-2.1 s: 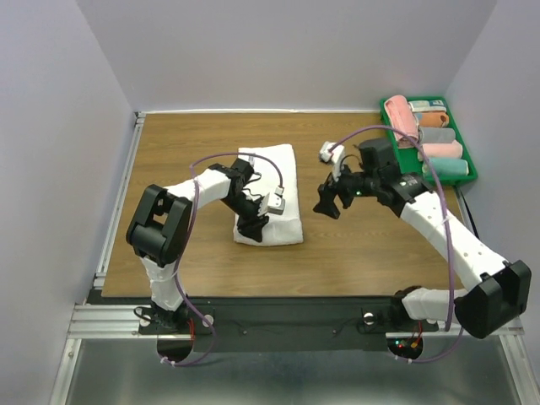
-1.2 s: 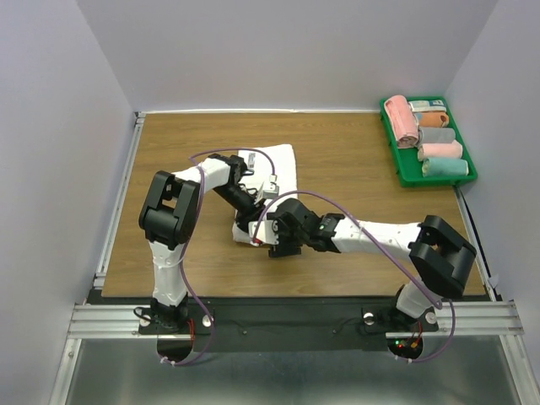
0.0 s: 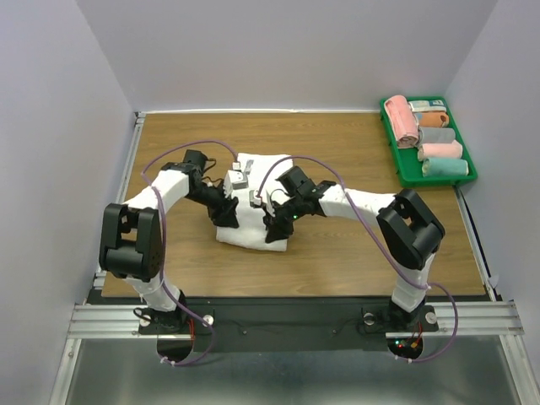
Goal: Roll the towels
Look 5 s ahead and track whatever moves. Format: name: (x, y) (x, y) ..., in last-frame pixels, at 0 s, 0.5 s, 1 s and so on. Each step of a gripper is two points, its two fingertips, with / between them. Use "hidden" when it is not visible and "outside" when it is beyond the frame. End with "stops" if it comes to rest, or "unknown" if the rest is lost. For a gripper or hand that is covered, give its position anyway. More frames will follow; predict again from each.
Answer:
white towel: (257, 202) (257, 223) (264, 228) (266, 228) (272, 225) (274, 222) (276, 219) (272, 219) (270, 220) (264, 223) (260, 228)
robot's left gripper: (236, 214)/(239, 225) (221, 203)/(225, 228) (247, 241)/(242, 270) (253, 251)/(251, 269) (261, 253)/(259, 261) (264, 249)/(263, 256) (266, 246)/(267, 250) (266, 248)/(268, 250) (257, 234)/(259, 243) (229, 183)/(238, 204) (238, 224)/(240, 254)
robot's right gripper: (267, 244)/(267, 238) (272, 259)/(272, 257) (276, 262)/(276, 262) (277, 261)/(278, 261) (285, 251)/(289, 246) (313, 213)/(324, 191) (310, 240)/(317, 215) (291, 253)/(292, 238) (286, 250)/(286, 246) (279, 251)/(279, 247) (274, 253)/(275, 251)

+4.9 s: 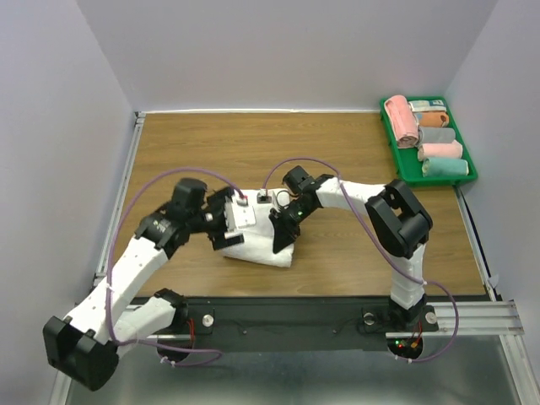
white towel: (260, 228) (261, 230) (262, 232) (262, 229) (262, 225) (262, 225) (262, 227) (255, 230) (248, 236) (246, 242) (249, 243)
robot's left gripper: (233, 205)/(239, 235) (245, 234)/(244, 263) (247, 247)/(247, 248) (250, 241)/(249, 245) (251, 239)/(251, 243) (252, 237)/(252, 240) (254, 241)/(254, 243) (245, 234)/(246, 243) (222, 190)/(229, 210) (239, 228)/(237, 257) (246, 240)/(241, 262)
robot's right gripper: (275, 252)/(276, 250) (274, 255)/(275, 254) (278, 250)/(280, 249) (286, 238)/(294, 240) (302, 220)/(312, 217) (295, 223)/(304, 203) (276, 246)/(279, 224) (269, 248)/(270, 240) (264, 245)/(265, 240) (261, 252)/(263, 250) (264, 251)/(266, 251)

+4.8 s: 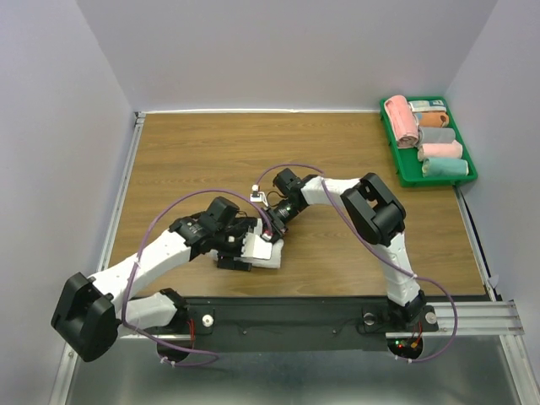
white towel: (247, 246) (252, 240) (256, 234) (256, 232) (256, 230) (255, 230) (250, 228) (246, 222) (251, 226) (254, 230) (258, 231)
robot's left gripper: (245, 233)/(241, 261) (247, 241)/(243, 259) (252, 234)/(251, 248) (254, 236)/(252, 247) (254, 234)/(253, 241) (254, 234)/(253, 242) (244, 226)/(245, 235) (199, 187)/(206, 204) (226, 213)/(226, 241) (238, 219)/(236, 243) (248, 224)/(246, 237)
robot's right gripper: (262, 253)/(264, 252) (266, 249)/(268, 250) (280, 228)/(289, 231) (309, 201)/(320, 198) (281, 234)/(289, 210) (271, 244)/(275, 223) (268, 239)/(269, 229) (265, 233)/(266, 225) (267, 235)/(268, 228) (268, 239)/(269, 233) (289, 236)/(296, 218)

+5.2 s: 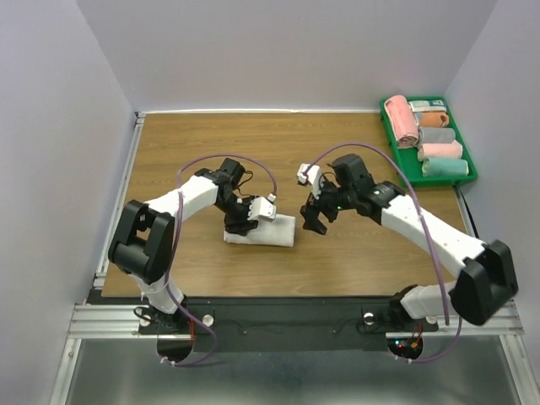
white towel: (260, 230) (261, 227) (261, 229) (260, 231) (259, 234) (283, 215) (307, 197) (356, 165) (412, 141) (419, 152) (417, 151)
robot's left gripper: (249, 224)/(246, 237) (249, 224)/(247, 235) (249, 226)/(247, 236) (250, 231)/(247, 240) (248, 226)/(244, 243) (228, 202)/(230, 220) (217, 169)/(227, 191) (244, 184)/(252, 207) (244, 187)/(252, 210) stops
robot's right gripper: (302, 226)/(311, 202) (297, 239)/(302, 212) (278, 248)/(281, 218) (271, 247)/(274, 218) (269, 240)/(271, 226) (272, 241)/(276, 228) (300, 221)/(308, 215) (365, 161)/(374, 161) (426, 145)/(435, 148) (422, 159)/(430, 163) (424, 153)/(432, 159)

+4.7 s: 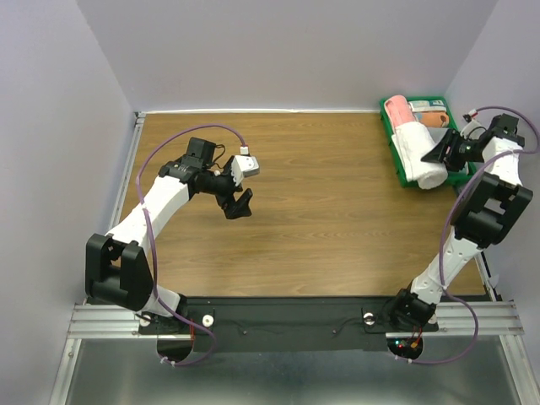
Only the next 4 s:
white towel: (419, 154) (415, 149) (419, 142) (436, 117) (429, 110) (420, 109) stops
robot's left gripper: (244, 191)/(252, 213) (244, 191)/(252, 213) (244, 192)/(252, 214) (245, 194)/(253, 216) (245, 197)/(252, 219) (243, 203)/(251, 224) (243, 203)/(251, 224) (237, 194)/(249, 214) (214, 157)/(235, 173)
robot's right gripper: (423, 159)/(431, 164) (419, 151)/(426, 157) (415, 153)/(422, 159) (445, 120)/(454, 123) (427, 114)/(435, 118) (419, 115)/(428, 118) (416, 111)/(433, 117) (420, 98)/(442, 104) (392, 86)/(419, 81)

